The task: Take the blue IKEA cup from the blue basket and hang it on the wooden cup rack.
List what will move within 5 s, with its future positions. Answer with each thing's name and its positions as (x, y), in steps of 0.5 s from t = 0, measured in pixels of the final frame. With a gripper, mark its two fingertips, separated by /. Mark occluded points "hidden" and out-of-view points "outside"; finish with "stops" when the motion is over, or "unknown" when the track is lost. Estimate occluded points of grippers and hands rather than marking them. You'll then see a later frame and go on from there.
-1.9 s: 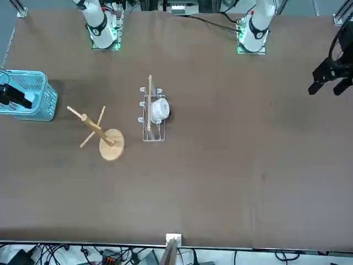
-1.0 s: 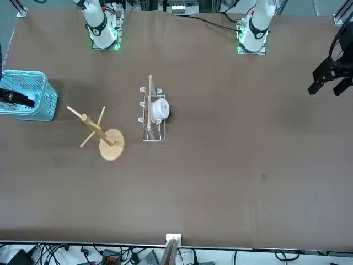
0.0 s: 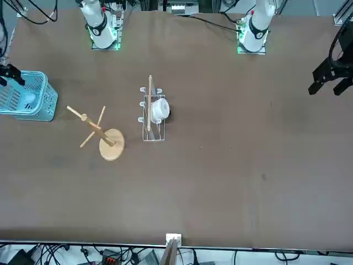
light blue cup: (28, 100) (28, 100) (28, 100) (28, 100) (28, 100) (28, 100) (28, 100) (28, 101) (24, 101) (11, 98) (11, 97)
left gripper: (24, 84)/(6, 85) (32, 93)/(15, 96) (34, 94)/(19, 97) (37, 96)/(23, 99) (38, 97)/(24, 100) (38, 97)/(25, 101) (38, 97)/(26, 101) (38, 97)/(25, 102) (31, 97)/(16, 102) (14, 90)/(3, 99) (10, 84)/(0, 100)

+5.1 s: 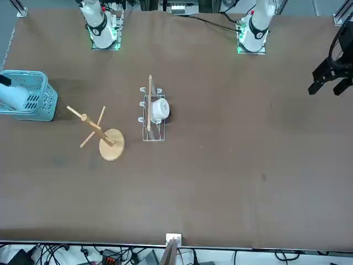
light blue cup: (12, 97) (27, 102) (48, 112) (54, 116) (54, 114) (54, 113) (53, 105) (59, 105) (63, 110) (68, 113) (73, 114)
left gripper: (10, 83)/(0, 101) (25, 87)/(16, 108) (45, 98)/(38, 119) (52, 102)/(45, 123) (52, 101)/(44, 121) (51, 99)/(44, 120) (51, 92)/(43, 112) (57, 93)/(49, 112) (62, 97)/(53, 116) (67, 101)/(57, 120) (66, 102)/(56, 121)

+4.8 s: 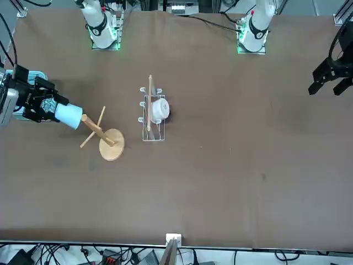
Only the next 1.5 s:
light blue cup: (69, 115) (76, 113) stops
left gripper: (68, 102)/(59, 121) (64, 103)/(54, 121) (52, 96)/(35, 106) (42, 91)/(21, 94)

